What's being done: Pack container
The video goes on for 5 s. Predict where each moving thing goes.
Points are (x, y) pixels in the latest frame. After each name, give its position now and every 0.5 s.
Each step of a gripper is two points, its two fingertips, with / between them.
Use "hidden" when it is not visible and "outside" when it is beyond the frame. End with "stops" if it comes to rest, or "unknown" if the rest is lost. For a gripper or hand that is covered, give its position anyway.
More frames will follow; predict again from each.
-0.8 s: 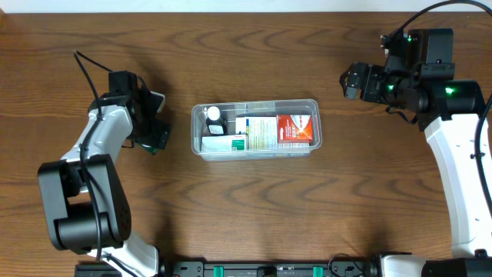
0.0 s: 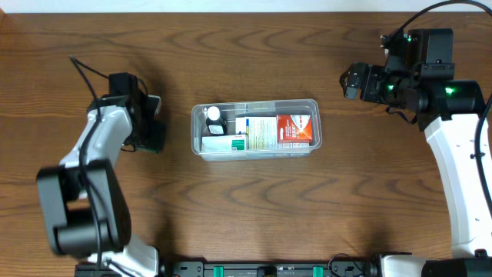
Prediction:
dark green box with white ring logo: (151, 138) (194, 134) (234, 131) (261, 133) stops
left gripper: (163, 139)/(138, 135) (207, 133)/(181, 130) (248, 128)/(221, 126) (274, 131)/(248, 129) (233, 124)/(186, 127) (192, 117)/(123, 125) (159, 134)/(87, 150) (164, 165)/(100, 185) (171, 178)/(112, 189) stops

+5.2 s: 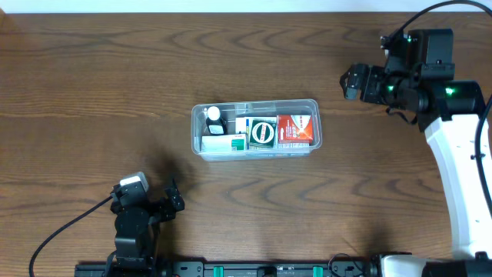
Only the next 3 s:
right gripper: (346, 95)/(342, 79) (352, 147)/(386, 139) (347, 176)/(406, 175) (344, 179)/(403, 181) stops

